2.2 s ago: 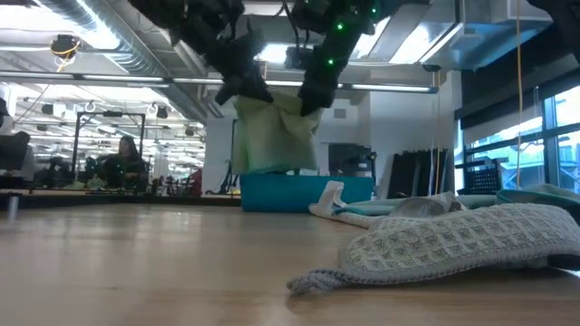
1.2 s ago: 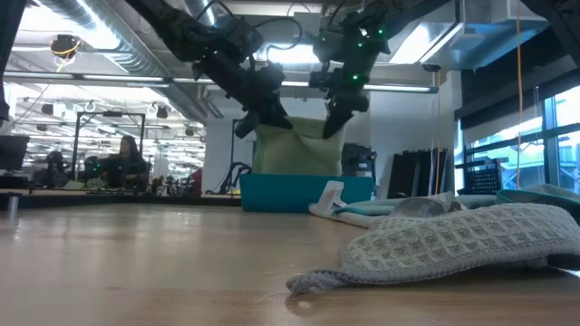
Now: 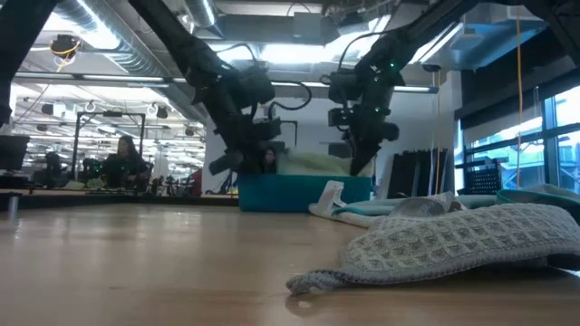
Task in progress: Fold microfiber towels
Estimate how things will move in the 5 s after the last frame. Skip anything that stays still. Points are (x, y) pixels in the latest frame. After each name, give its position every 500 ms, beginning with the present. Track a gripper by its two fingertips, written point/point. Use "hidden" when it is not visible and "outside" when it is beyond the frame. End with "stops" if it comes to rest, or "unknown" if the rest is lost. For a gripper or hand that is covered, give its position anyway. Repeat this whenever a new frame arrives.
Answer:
light green towel: (313, 176) (312, 177) (309, 177) (306, 178) (304, 179) (308, 183) (312, 188) hidden hidden hidden hidden
robot's left gripper: (267, 187)/(265, 189) (262, 171)/(260, 173) (281, 133)/(279, 133) (283, 152)/(281, 154) (297, 144)/(296, 147) (284, 180)/(283, 185) (279, 182)/(278, 188) stops
robot's right gripper: (353, 175)/(353, 175) (341, 171)/(341, 171) (325, 165)/(325, 165) (333, 185)/(333, 185) (329, 182)/(329, 181) (331, 183)/(330, 180) (332, 164)/(331, 161) (320, 168)/(318, 169) (326, 190)/(326, 189) (320, 165)/(320, 164) (323, 193)/(324, 189)

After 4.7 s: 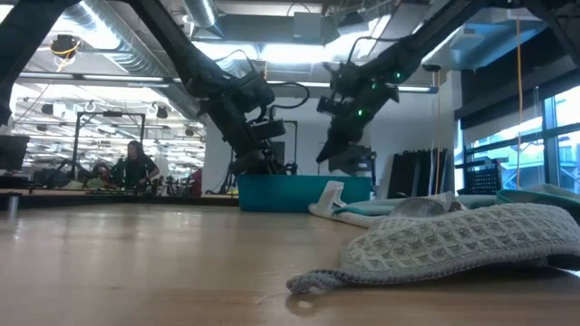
robot's left gripper: (278, 184)/(277, 189) (278, 185)/(276, 190) (277, 179)/(275, 185) (283, 143)/(284, 148) (267, 89)/(268, 88) (225, 35)/(223, 29) (219, 14)/(214, 5) stops
robot's right gripper: (319, 162)/(319, 161) (324, 198)/(325, 194) (319, 165)/(321, 161) (312, 132)/(314, 132) (316, 118)/(319, 120) (355, 86)/(357, 95) (369, 86)/(367, 98) (376, 62)/(369, 79) (367, 82)/(364, 92) (358, 81)/(361, 84) (360, 86)/(363, 91)

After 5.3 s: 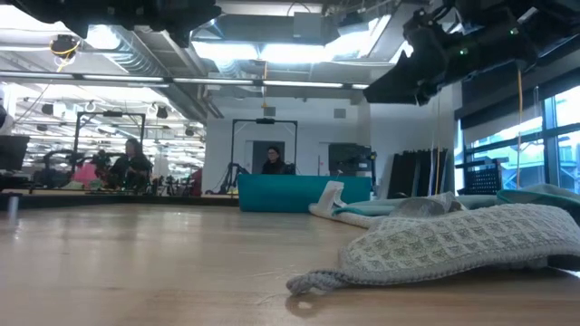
robot's left gripper: (219, 10)/(214, 1) (219, 10)/(214, 1) (219, 10)/(214, 1) (219, 10)/(214, 1) (219, 10)/(214, 1) (219, 10)/(214, 1) (219, 10)/(214, 1) (219, 4)/outside (227, 16)/(223, 9) (250, 85)/(250, 82) (244, 111)/(243, 108)
robot's right gripper: (363, 95)/(366, 100) (365, 100)/(368, 106) (365, 100)/(368, 106) (365, 101)/(369, 108) (365, 102)/(369, 108) (367, 105)/(370, 108) (372, 113)/(374, 119) (372, 117)/(376, 121) (365, 153)/(366, 156) (345, 195)/(343, 191) (338, 207)/(339, 200)

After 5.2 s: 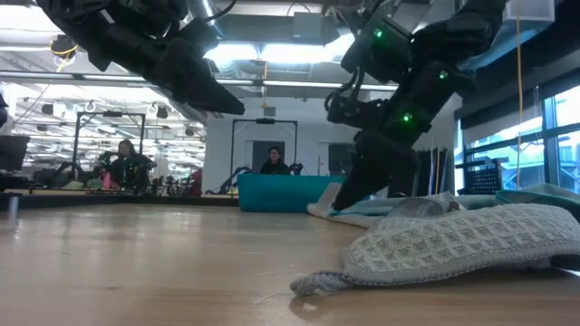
light blue towel with teal trim: (462, 202) (462, 202) (462, 202) (460, 201) (419, 164) (377, 128) (356, 116) (349, 120) (349, 120) (351, 120) (353, 120)
robot's left gripper: (243, 111)/(242, 109) (243, 111)/(242, 109) (243, 111)/(242, 109) (243, 111)/(242, 109) (243, 112)/(242, 109) (249, 96)/(248, 93) (261, 36)/(257, 32) (263, 69)/(252, 59) (277, 121)/(267, 114) (298, 155)/(287, 146) (291, 170)/(283, 165)
robot's right gripper: (336, 209)/(337, 203) (344, 214)/(347, 205) (346, 208)/(347, 198) (349, 213)/(349, 210) (336, 164)/(336, 164) (335, 28)/(335, 28) outside outside outside outside outside

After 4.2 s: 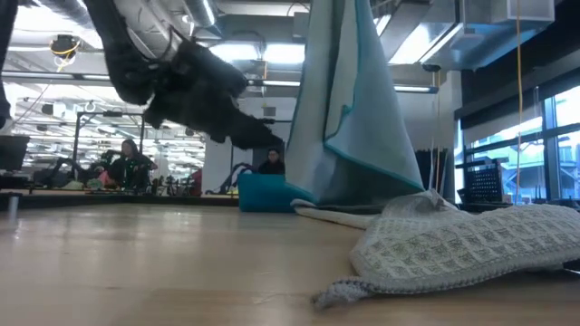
light blue towel with teal trim: (350, 120) (352, 120) (353, 120) (351, 121) (352, 124) (342, 129) (298, 125) (243, 109) (237, 103) (226, 117) (210, 118)
gray waffle-weave towel: (456, 245) (456, 245) (456, 245) (456, 245) (456, 245) (457, 246) (462, 248) (468, 251) stops
robot's left gripper: (280, 139)/(269, 131) (298, 155)/(286, 146) (296, 163)/(288, 159) (297, 160)/(288, 155) (281, 182)/(279, 182) (258, 149)/(258, 149) (195, 71)/(195, 71) (157, 24)/(157, 24) outside (120, 11)/(120, 11) (113, 5)/(113, 5)
robot's right gripper: outside outside outside outside outside outside (330, 1)/(330, 1) outside outside (302, 11)/(302, 12) (296, 4)/(296, 4)

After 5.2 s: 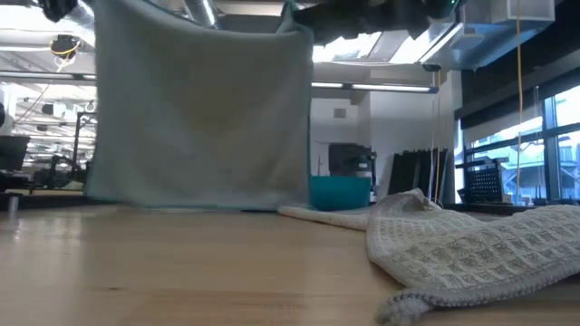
light blue towel with teal trim: (201, 116) (192, 143) (178, 181) (177, 199) (190, 202) (195, 211) (195, 214) (201, 217) stops
robot's left gripper: outside (25, 60)/(25, 60) outside (29, 144)/(29, 144) (53, 161)/(53, 161) (54, 173)/(54, 173) (57, 174)/(58, 167) (99, 110)/(99, 100) (126, 130)/(121, 120) (120, 189)/(115, 185) (101, 213)/(93, 211)
robot's right gripper: (293, 18)/(292, 18) (336, 39)/(335, 40) (326, 144)/(326, 144) (312, 185)/(311, 185) (328, 204)/(328, 205) (339, 195)/(336, 196) (340, 201)/(336, 201) (353, 180)/(352, 180) (359, 160)/(346, 165) (327, 198)/(325, 198) (345, 205)/(344, 203)

